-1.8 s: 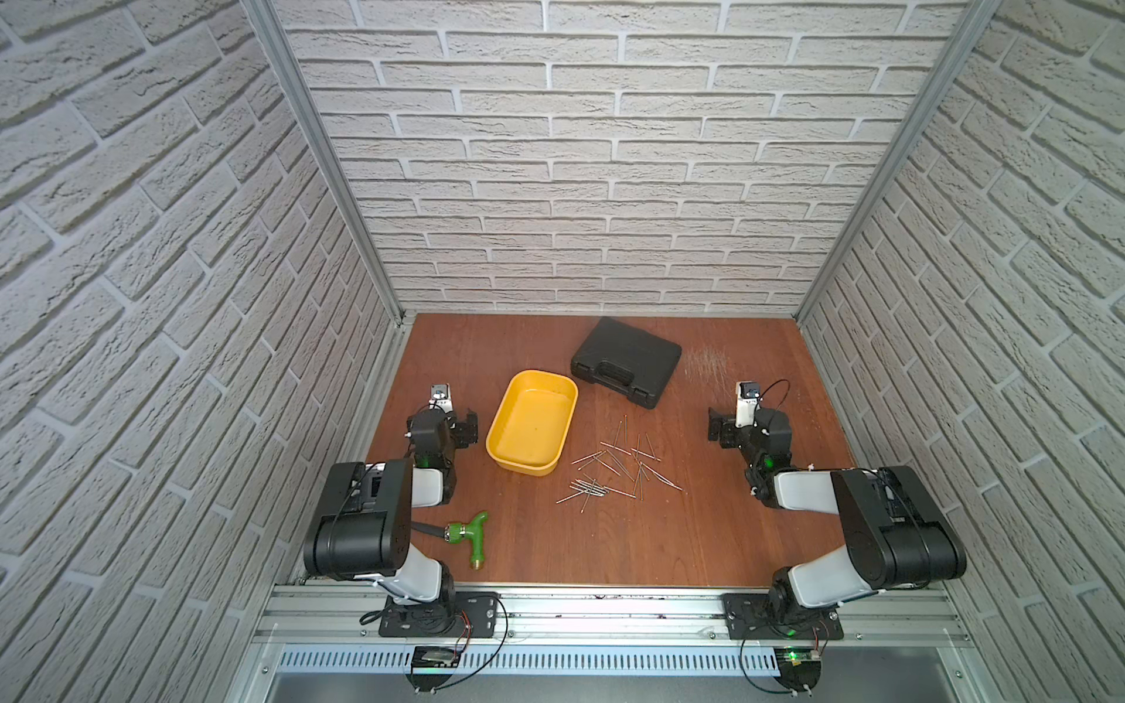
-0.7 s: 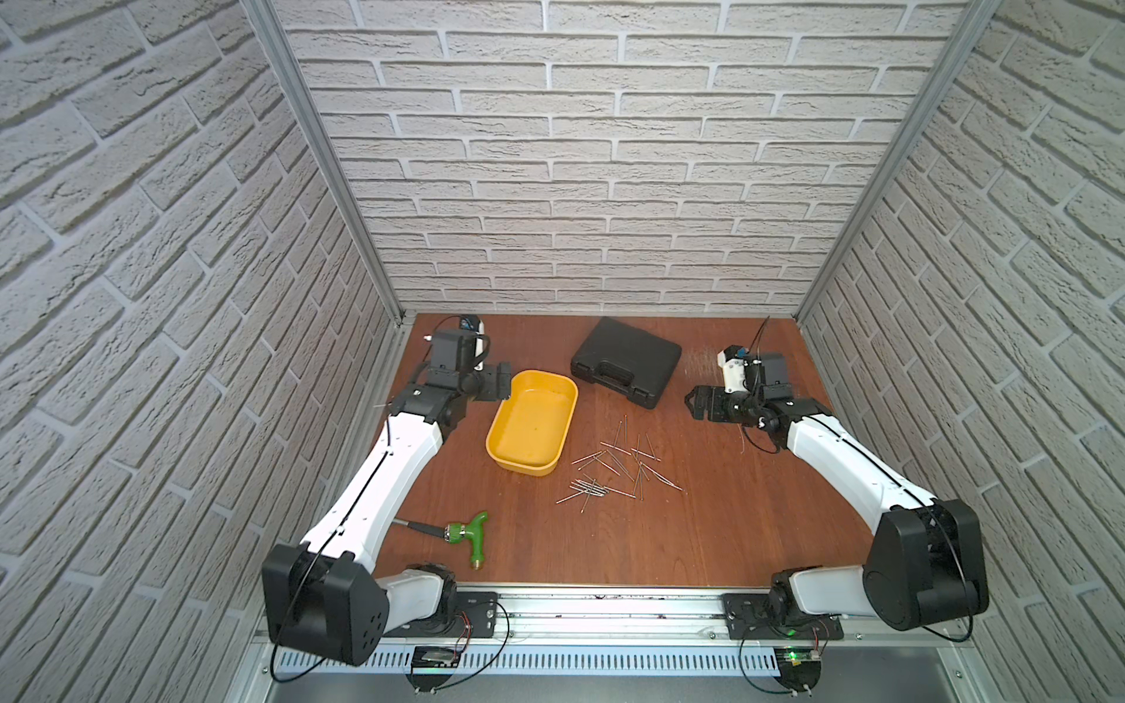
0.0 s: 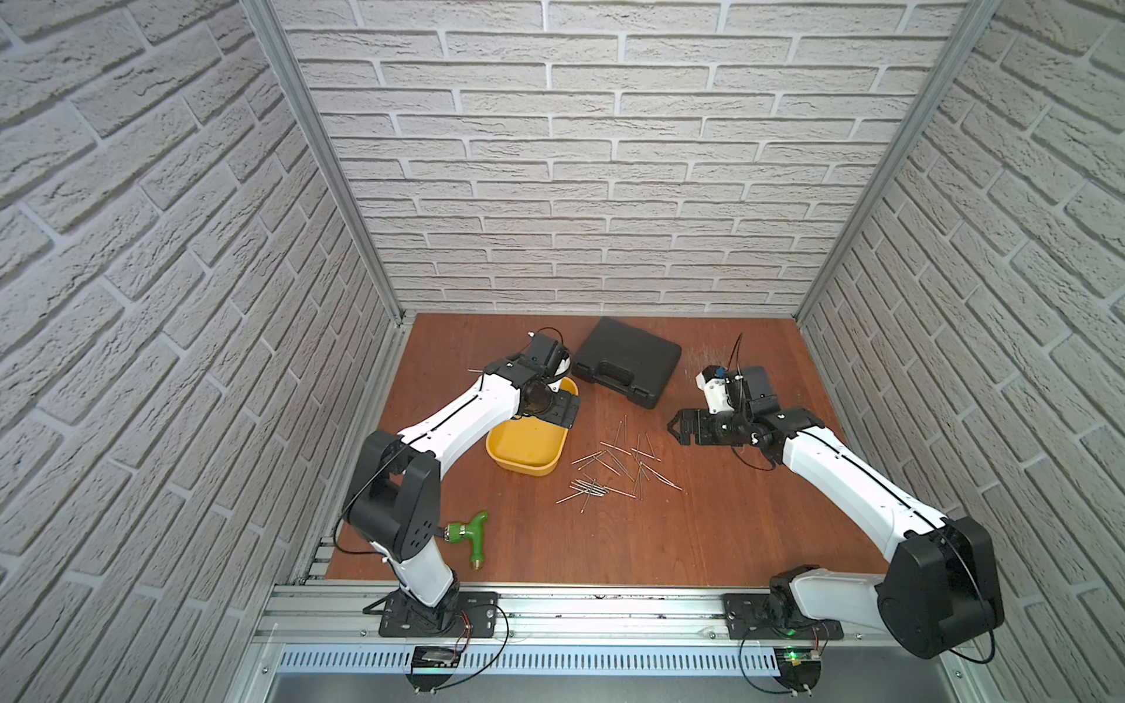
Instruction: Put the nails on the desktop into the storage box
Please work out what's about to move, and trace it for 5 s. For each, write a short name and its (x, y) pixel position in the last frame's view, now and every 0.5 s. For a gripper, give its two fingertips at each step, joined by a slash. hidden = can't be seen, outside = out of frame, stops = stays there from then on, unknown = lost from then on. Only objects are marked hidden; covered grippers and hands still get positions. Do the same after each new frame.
yellow storage box: (533, 422) (533, 422) (533, 422) (543, 420) (545, 420) (548, 419) (554, 418) stops
robot's left gripper: (537, 404)/(574, 416) (559, 415)/(584, 425) (564, 422)/(571, 426) (567, 431)/(569, 434) (566, 439)/(568, 442) (570, 433)/(576, 447) (562, 411)/(580, 436) (532, 428)/(568, 440) (528, 435)/(570, 445) stops
robot's right gripper: (669, 428)/(705, 428) (671, 432)/(706, 433) (672, 435)/(707, 436) (673, 435)/(708, 437) (672, 437)/(706, 440) (672, 447)/(706, 451) (665, 459)/(689, 458) (653, 446)/(672, 443) (650, 450)/(665, 446) stops

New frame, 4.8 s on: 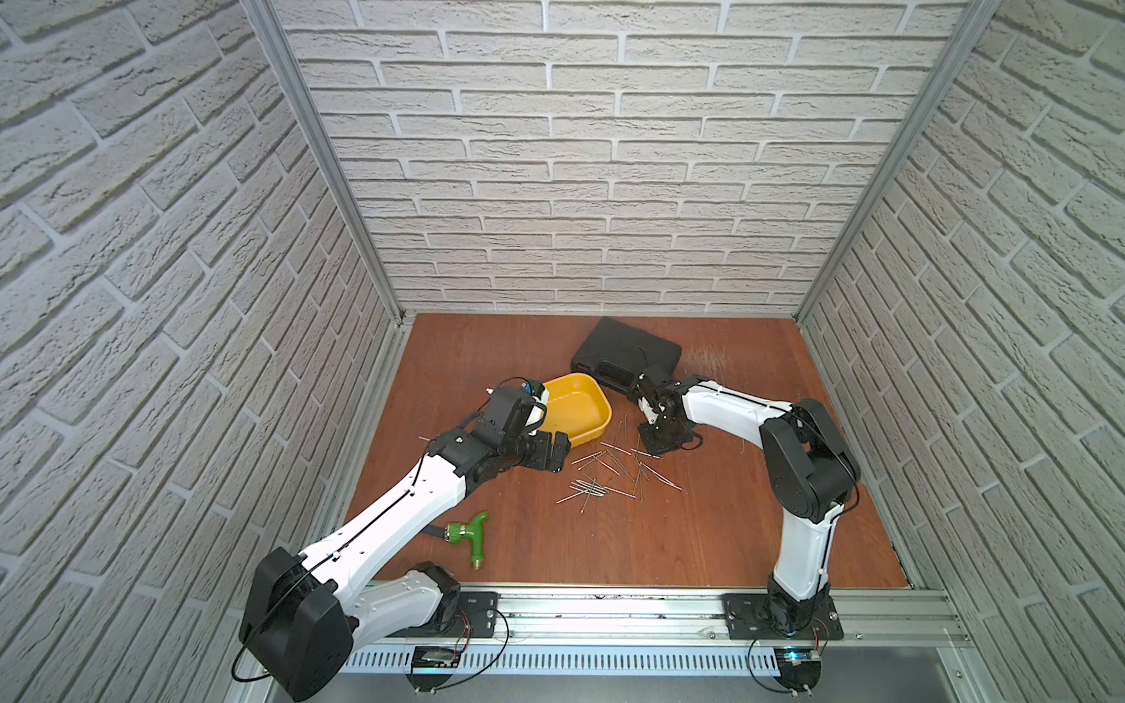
silver nail: (645, 453) (645, 443) (639, 428) (629, 414) (617, 421) (608, 427) (608, 427) (609, 429) (610, 431) (603, 439) (574, 436)
robot's left gripper: (527, 438)/(568, 447) (534, 440)/(574, 447) (546, 424)/(578, 421) (570, 412)/(594, 411) (583, 411)/(604, 410) (591, 412)/(608, 410) (602, 410)/(610, 409) (607, 414)/(612, 412) (612, 412)/(613, 412) (607, 421)/(608, 421) (578, 423)/(579, 422)
robot's right gripper: (654, 451)/(658, 450) (655, 449)/(656, 449) (651, 431)/(651, 431) (633, 428)/(633, 428) (619, 438)/(619, 438) (608, 439)/(608, 439) (607, 438)/(608, 438) (609, 436)/(610, 436) (611, 434)/(611, 434) (605, 427)/(621, 424) (615, 426)/(635, 423)

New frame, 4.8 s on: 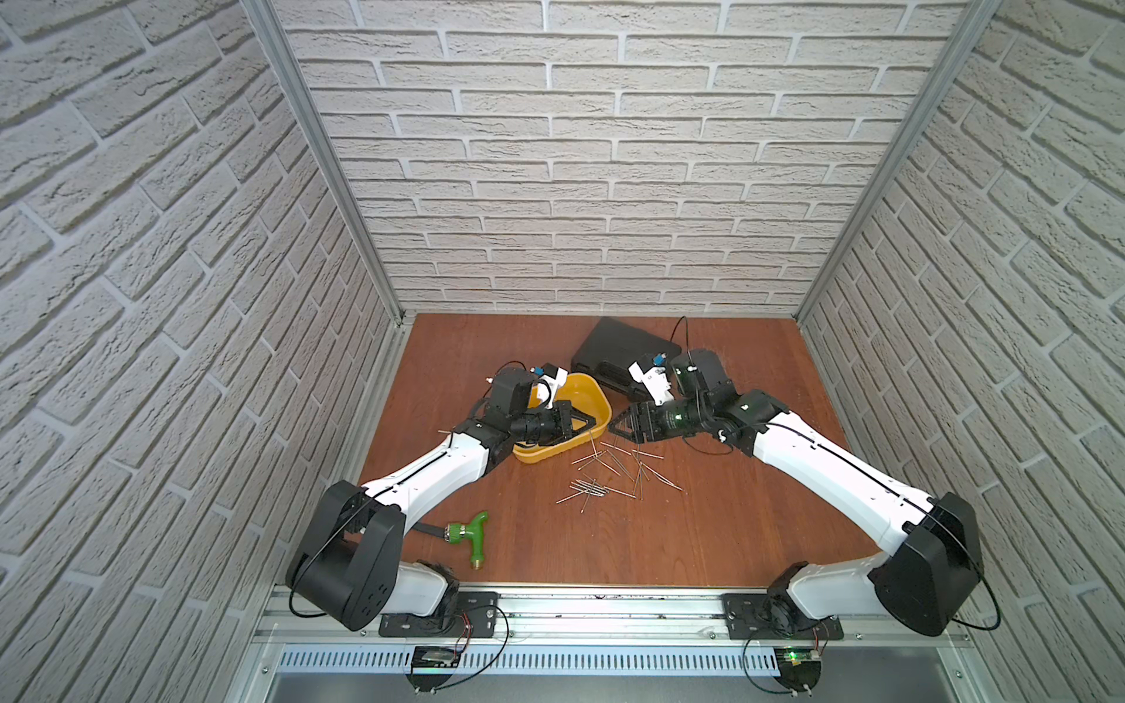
silver nail: (592, 441) (547, 429) (514, 428) (502, 424) (518, 421) (524, 422) (534, 424) (544, 426) stops
robot's left gripper: (592, 423)/(594, 422) (546, 416)/(548, 415) (496, 409)/(498, 408) (497, 412)/(499, 411) (520, 409)/(522, 408) (524, 410)/(526, 409) (531, 415)/(533, 414) (527, 419)/(536, 416) (528, 410)/(543, 406) (535, 427)/(551, 422) (537, 430)/(553, 424)
robot's right gripper: (610, 427)/(629, 424) (623, 430)/(644, 426) (618, 446)/(639, 439) (621, 463)/(642, 453) (626, 468)/(648, 457) (632, 473)/(654, 462) (646, 479)/(668, 469) (654, 465)/(675, 456) (651, 462)/(669, 452) stops

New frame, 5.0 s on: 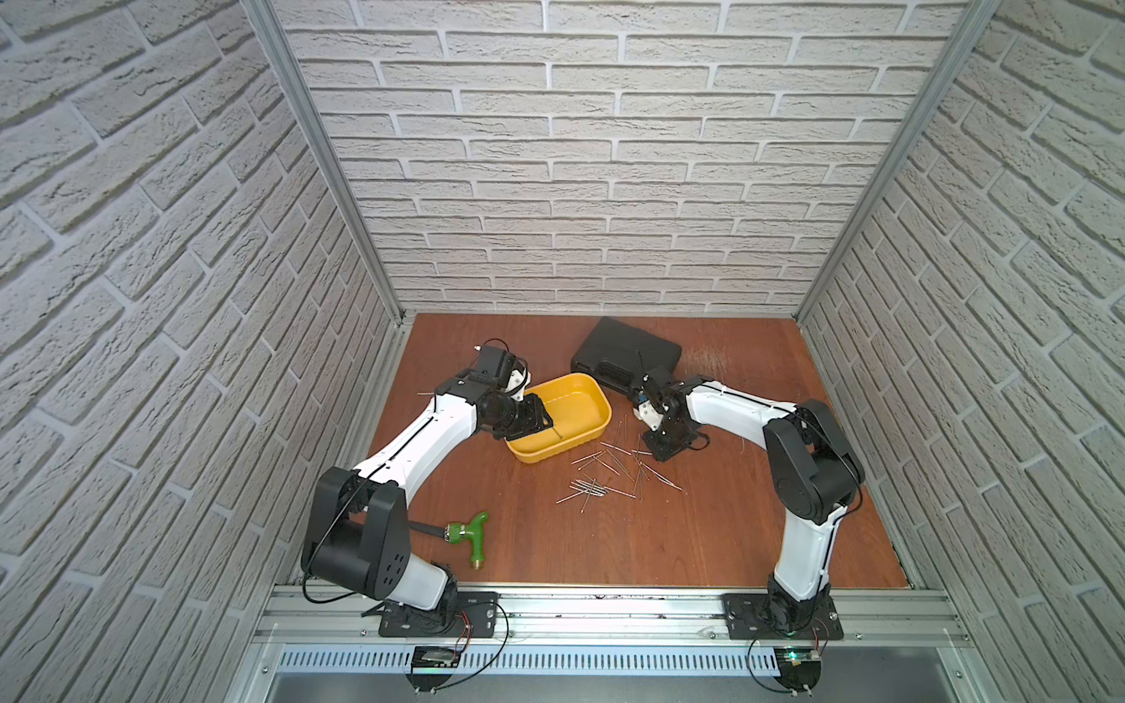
silver nail: (647, 453) (647, 452) (647, 449) (639, 443) (630, 427) (620, 424) (612, 427) (601, 434) (581, 436) (548, 431) (540, 434)
robot's left gripper: (537, 430)/(553, 424) (541, 435)/(558, 430) (545, 435)/(561, 430) (556, 425)/(572, 418) (574, 417)/(589, 410) (601, 415)/(615, 411) (608, 416)/(619, 413) (616, 415)/(618, 414) (561, 413)/(562, 413) (544, 415)/(546, 414) (541, 425)/(544, 424)
robot's right gripper: (656, 459)/(666, 453) (659, 458)/(661, 457) (661, 466)/(662, 466) (650, 462)/(652, 462) (636, 447)/(638, 447) (624, 444)/(625, 444) (614, 441)/(616, 441) (609, 436)/(613, 437) (622, 427)/(638, 425) (640, 442)/(658, 436) (652, 445)/(671, 439)

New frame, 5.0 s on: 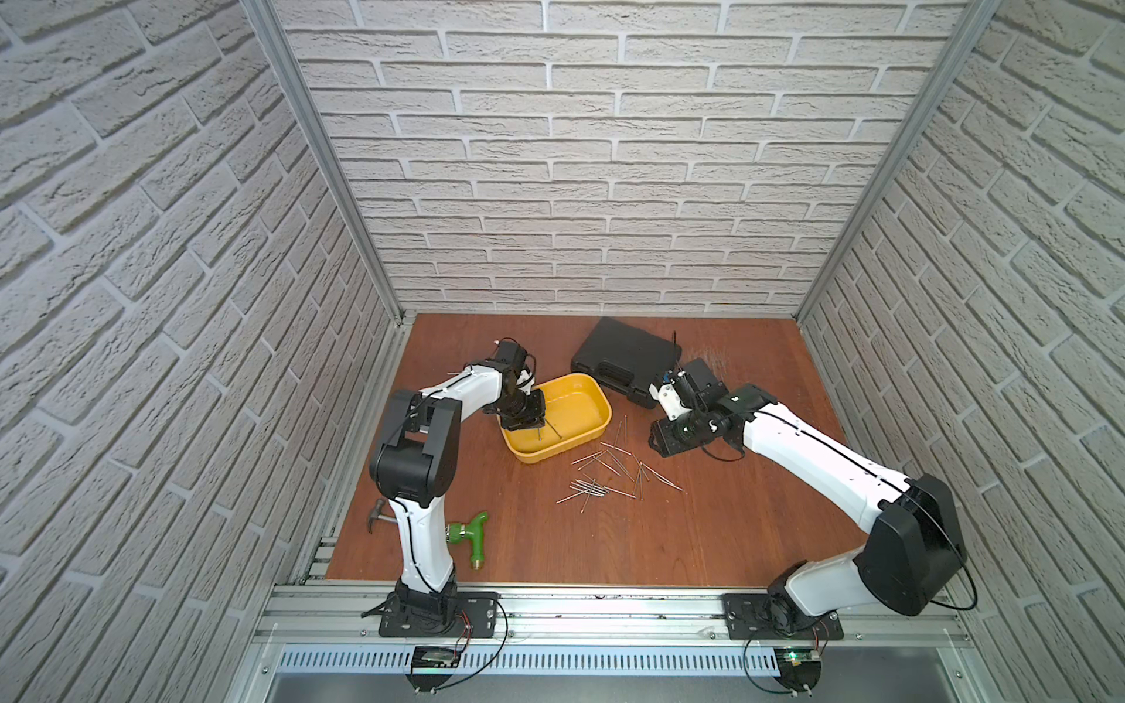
silver nail: hidden hidden (680, 418) (680, 418) (680, 418) (676, 425) (670, 439) (645, 430) (617, 418) (602, 421) (593, 423)
robot's left gripper: (541, 425)/(544, 424) (537, 429)/(545, 427) (536, 419)/(554, 414) (544, 434)/(566, 428) (544, 438)/(568, 432) (546, 439)/(570, 432) (548, 439)/(572, 432) (563, 423)/(585, 415) (585, 413)/(602, 407) stops
robot's right gripper: (651, 444)/(670, 438) (658, 455)/(676, 447) (686, 433)/(707, 437) (679, 412)/(699, 407) (677, 424)/(694, 416) (682, 427)/(687, 425) (681, 445)/(681, 445) (658, 437)/(658, 437) (619, 429)/(619, 429) (603, 432)/(604, 432) (595, 434)/(595, 434)

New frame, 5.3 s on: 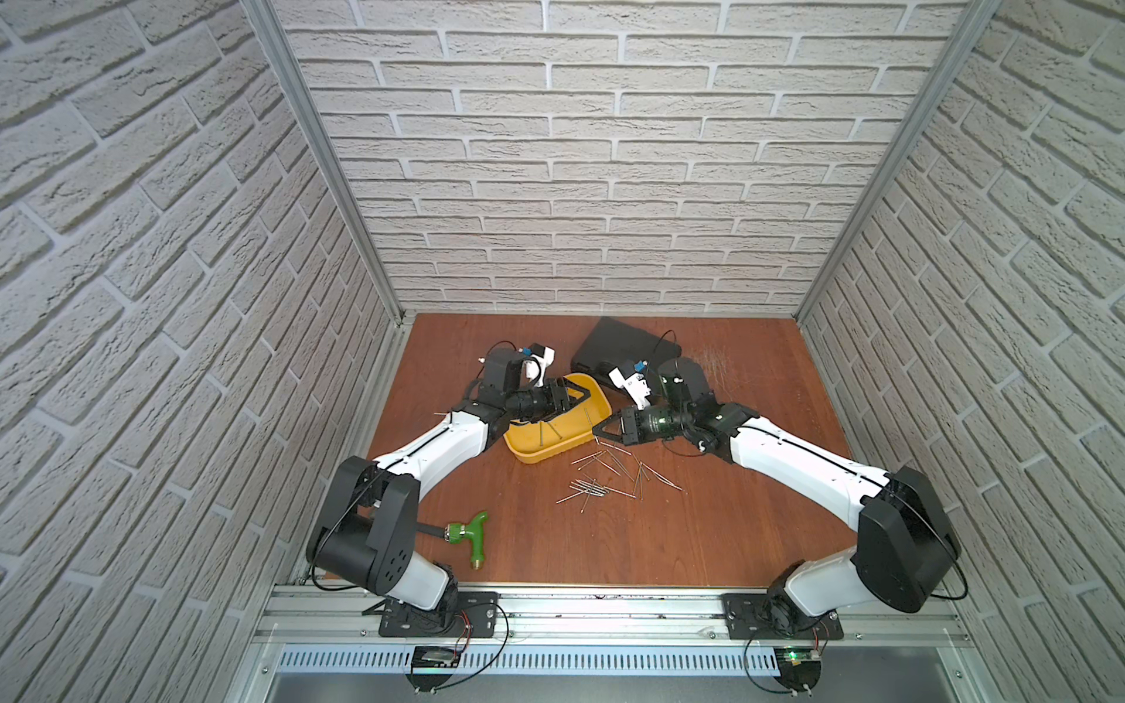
silver nail: (591, 422) (587, 424) (587, 425) (586, 430) (586, 434) (572, 428) (553, 420) (552, 427) (552, 427) hidden hidden
robot's left gripper: (575, 401)/(589, 394) (577, 400)/(589, 393) (580, 408)/(593, 403) (587, 410)/(595, 407) (593, 405)/(593, 405) (566, 396)/(567, 395) (559, 405)/(561, 405) (557, 411)/(564, 408) (562, 406)/(573, 404) (561, 434)/(574, 433) (558, 437)/(572, 436)
robot's right gripper: (594, 432)/(594, 432) (591, 435)/(591, 435) (591, 434)/(591, 434) (588, 436)/(589, 436) (587, 432)/(587, 432) (586, 421)/(616, 414) (623, 428)/(657, 420) (645, 462)/(672, 451) (654, 481)/(672, 475) (645, 497)/(663, 492) (640, 491)/(655, 487)

